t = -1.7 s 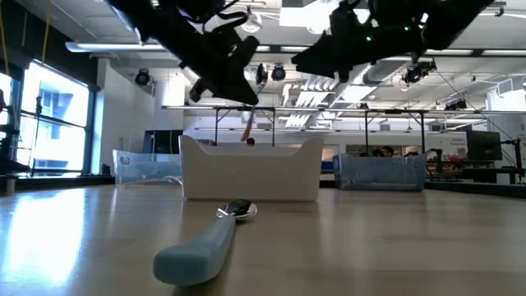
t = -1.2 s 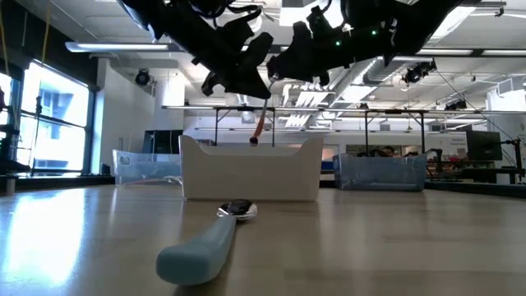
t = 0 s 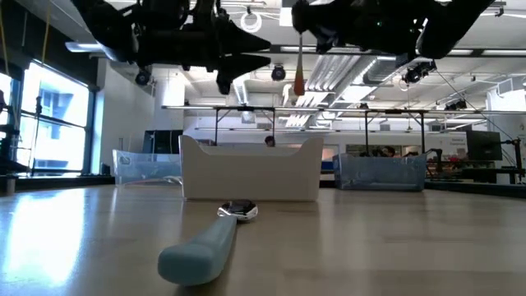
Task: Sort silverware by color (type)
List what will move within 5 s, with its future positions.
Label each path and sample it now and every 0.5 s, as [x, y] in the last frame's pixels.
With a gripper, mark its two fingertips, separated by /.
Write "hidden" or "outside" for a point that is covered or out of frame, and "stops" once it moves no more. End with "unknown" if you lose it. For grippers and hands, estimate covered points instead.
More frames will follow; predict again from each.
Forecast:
orange-handled spoon: [300, 54] [312, 46] [314, 44] [314, 44] [325, 51] [312, 72] [216, 96] [166, 124] [153, 154] [147, 172] [148, 177]
robot's left gripper: [271, 60]/[271, 46] [311, 39]/[305, 17] [324, 25]/[319, 10] [330, 13]/[327, 5] [332, 16]/[332, 15] [324, 56]/[324, 56] [211, 100]/[211, 100] [175, 130]/[174, 130] [168, 155]/[168, 155] [166, 169]/[165, 171] [165, 144]/[164, 150]
robot's right gripper: [293, 13]/[292, 13] outside outside outside outside outside [303, 19]/[301, 22] stops

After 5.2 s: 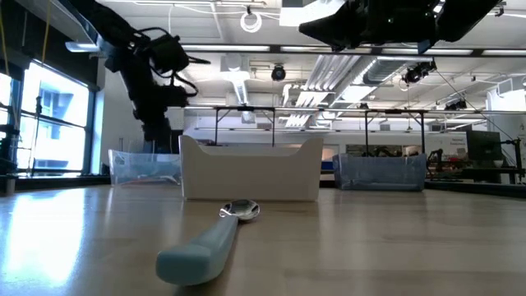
grey-blue-handled utensil: hidden hidden hidden hidden hidden hidden hidden [266, 123] [282, 37] [289, 13] [289, 7]
robot's left gripper: [162, 137]/[164, 141] [193, 129]/[193, 129] [193, 121]/[193, 121] [187, 123]/[187, 123] [186, 123]/[186, 123] [186, 124]/[186, 124] [184, 128]/[184, 128] [185, 125]/[185, 125] [200, 39]/[198, 34] outside outside
robot's right gripper: [301, 27]/[301, 28] [291, 66]/[291, 66] [296, 86]/[298, 88] [268, 134]/[278, 137] [259, 178]/[274, 178] [265, 187]/[280, 185] [288, 179]/[289, 179] [279, 125]/[279, 126] [276, 35]/[275, 36] outside outside

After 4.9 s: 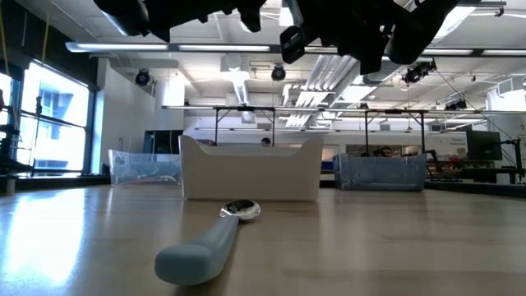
grey-blue-handled utensil: [291, 7] [282, 11] [277, 20] [262, 40] [260, 44] [271, 41] [290, 36] [321, 66] [361, 118] [384, 157] [381, 181]
robot's left gripper: outside outside outside [264, 28]/[264, 27] [261, 31]/[261, 30] [261, 32]/[261, 32] [264, 38]/[268, 26] [269, 56]/[272, 43] [269, 54]/[272, 41] [269, 54]/[272, 41] [271, 48]/[272, 38]
robot's right gripper: outside [283, 5]/[279, 9] [298, 58]/[299, 67] [286, 38]/[300, 44] [259, 56]/[275, 53] [266, 64]/[267, 63] [278, 48]/[278, 48] [370, 98]/[371, 98] [398, 145]/[399, 145] [395, 163]/[395, 163] [391, 152]/[395, 153]

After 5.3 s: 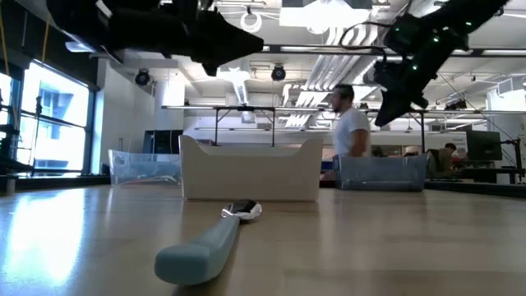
blue-handled spoon: [209, 242] [209, 242] [209, 242] [222, 243] [242, 244] [242, 244] [204, 241] [130, 231] [102, 219] [155, 144] [228, 110]
robot's left gripper: [265, 45]/[265, 43] [239, 58]/[239, 58] [235, 133]/[252, 115] [228, 225]/[264, 211] [218, 224]/[237, 220] [244, 202]/[287, 186] [221, 218]/[264, 218] [146, 210]/[179, 220] [140, 223]/[145, 225] [164, 144]/[164, 144] [243, 115]/[243, 115]
robot's right gripper: [378, 125]/[379, 126] [362, 107]/[362, 108] [359, 99]/[359, 99] stops

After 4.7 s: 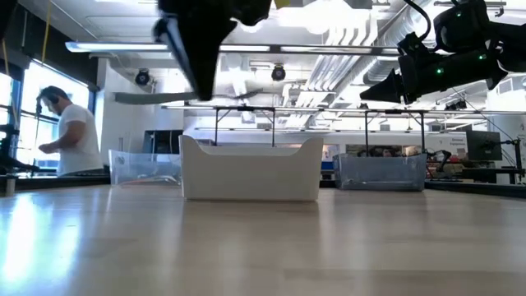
blue-handled spoon: [187, 97] [255, 118] [254, 146] [255, 158] hidden hidden hidden hidden hidden hidden hidden
robot's left gripper: [204, 101]/[204, 101] [262, 117]/[263, 117] [259, 151]/[259, 152] [259, 172]/[260, 173] [264, 165]/[268, 167] [279, 111]/[282, 111] [245, 87]/[246, 87] [198, 77]/[198, 77] [167, 80]/[167, 80] [157, 70]/[157, 70] [144, 72]/[144, 72]
robot's right gripper: [360, 96]/[360, 96] [361, 97]/[361, 97] [361, 100]/[361, 100] [361, 101]/[361, 101] [361, 99]/[361, 99] [364, 99]/[364, 99] [366, 94]/[366, 94] [393, 87]/[393, 87] [409, 78]/[409, 78] [409, 80]/[409, 80] [408, 76]/[408, 76]

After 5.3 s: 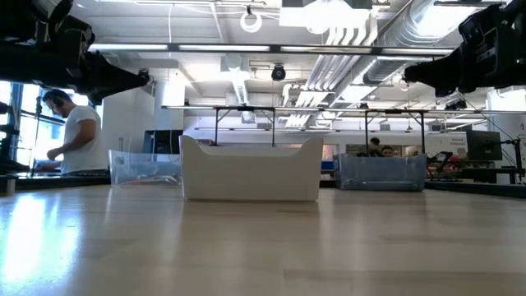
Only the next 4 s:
robot's right gripper: [406, 73]/[406, 73] [401, 86]/[401, 86] stops

